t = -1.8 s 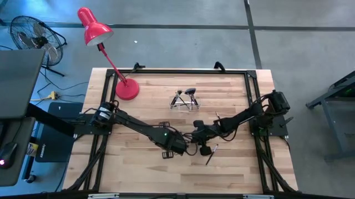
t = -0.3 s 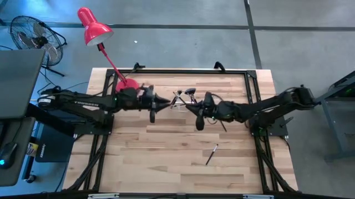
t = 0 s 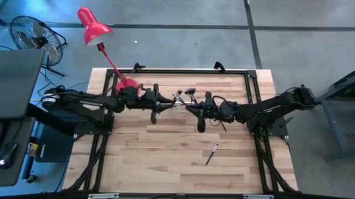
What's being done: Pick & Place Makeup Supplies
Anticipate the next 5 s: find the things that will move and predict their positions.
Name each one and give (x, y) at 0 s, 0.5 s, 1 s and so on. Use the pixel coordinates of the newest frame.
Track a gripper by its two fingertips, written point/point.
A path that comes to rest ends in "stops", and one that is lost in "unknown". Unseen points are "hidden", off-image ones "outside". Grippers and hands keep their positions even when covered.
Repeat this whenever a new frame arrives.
robot's left gripper: (174, 102)/(174, 105) (182, 103)/(182, 109) (183, 97)/(183, 105) (182, 94)/(183, 101) (183, 98)/(183, 100) (183, 100)/(183, 100) (182, 102)/(182, 103) (180, 100)/(180, 101) (182, 97)/(182, 98) (186, 98)/(186, 99) (186, 95)/(188, 98)
robot's right gripper: (186, 107)/(187, 107) (186, 108)/(186, 108) (186, 108)/(186, 108) (186, 107)/(186, 107) (186, 107)/(186, 106) (186, 107)/(186, 106) (187, 108)/(188, 104) (194, 117)/(196, 114) (203, 116)/(206, 113) (204, 115)/(206, 111) (206, 113)/(208, 109)

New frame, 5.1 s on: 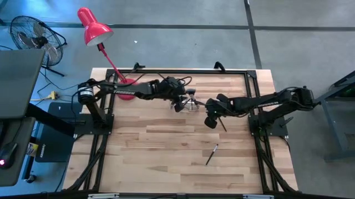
thin brush with pale tip: (221, 122) (221, 122) (221, 122) (221, 122) (221, 122) (221, 122) (221, 122) hidden hidden (199, 139) (199, 139)
robot's left gripper: (186, 94)/(187, 97) (187, 92)/(188, 96) (180, 100)/(180, 104) (173, 108)/(174, 112) (165, 117)/(165, 119) (167, 120)/(167, 122) (166, 120)/(167, 122) (166, 121)/(167, 123) (171, 122)/(171, 124) (172, 124)/(172, 126) (176, 127)/(176, 130)
robot's right gripper: (206, 113)/(208, 109) (203, 111)/(205, 108) (204, 107)/(206, 105) (206, 107)/(206, 107) (214, 122)/(214, 122) (221, 123)/(223, 122) (220, 126)/(223, 124) (219, 128)/(219, 128) (203, 139)/(203, 139) stops

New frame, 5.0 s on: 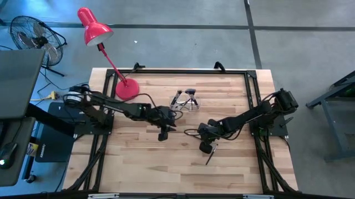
thin brush with pale tip: (199, 139) (199, 139) (198, 139) (198, 139) (197, 139) (196, 139) (194, 134) stops
robot's left gripper: (176, 127)/(176, 130) (184, 130)/(183, 135) (189, 135)/(188, 140) (189, 134)/(188, 139) (187, 135)/(187, 137) (184, 135)/(184, 135) (186, 132)/(186, 132) (185, 135)/(185, 135) stops
robot's right gripper: (201, 139)/(201, 139) (201, 139)/(201, 139) (201, 140)/(201, 140) (200, 140)/(200, 140) (200, 140)/(200, 140) (200, 140)/(200, 140) (198, 131)/(198, 130) (198, 133)/(199, 127) (197, 134)/(198, 127) stops

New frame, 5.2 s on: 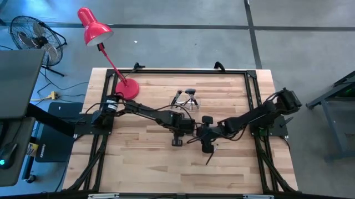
thin brush with pale tip: (194, 135) (193, 136) (192, 136) (191, 135) (191, 135) (190, 134) (186, 127) (180, 111) (177, 99) stops
robot's left gripper: (183, 133)/(183, 133) (182, 133)/(182, 134) (182, 134)/(182, 134) (182, 134)/(182, 135) (180, 131)/(180, 134) (168, 129)/(169, 132) (159, 120)/(159, 123) (157, 112)/(158, 114) (150, 107)/(151, 109) stops
robot's right gripper: (196, 138)/(197, 131) (196, 137)/(196, 132) (197, 137)/(197, 136) (198, 137)/(198, 136) (198, 137)/(198, 137) (197, 137)/(197, 137) (190, 131)/(190, 131) (181, 114)/(181, 113) (181, 103)/(181, 103) (183, 98)/(183, 98) (183, 100)/(183, 99)

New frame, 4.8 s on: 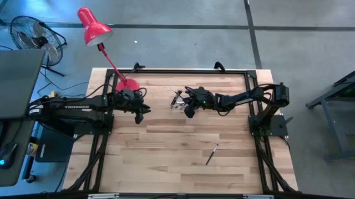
thin brush with pale tip: (179, 97) (180, 98) (183, 102) stops
robot's left gripper: (150, 108)/(151, 111) (150, 108)/(151, 111) (150, 108)/(151, 111) (150, 108)/(151, 111) (151, 107)/(152, 109) (152, 111)/(153, 113) (152, 115)/(153, 118) (152, 122)/(152, 125) stops
robot's right gripper: (183, 100)/(183, 99) (183, 101)/(184, 101) (183, 101)/(184, 100) (183, 100)/(184, 98) (195, 109)/(195, 109) (211, 130)/(211, 130) (218, 146)/(218, 146) (217, 153)/(217, 153) (215, 153)/(216, 153) (211, 150)/(216, 151) (209, 154)/(213, 154)

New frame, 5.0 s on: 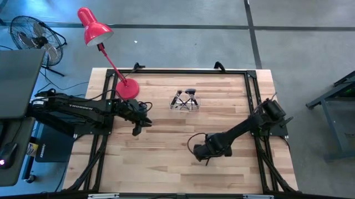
black brush with silver ferrule: (211, 155) hidden hidden hidden hidden hidden hidden (186, 128) stops
robot's left gripper: (152, 123)/(151, 126) (152, 122)/(152, 125) (155, 121)/(155, 123) (155, 118)/(156, 120) (155, 118)/(156, 120) (162, 122)/(162, 125) (167, 126)/(167, 129) (171, 128)/(171, 131) (178, 131)/(178, 134) stops
robot's right gripper: (209, 154)/(213, 154) (203, 144)/(203, 144) (189, 127)/(189, 127) (187, 125)/(187, 125) (187, 126)/(187, 126) (191, 127)/(192, 127) (190, 130)/(192, 125) (192, 132)/(192, 131) stops

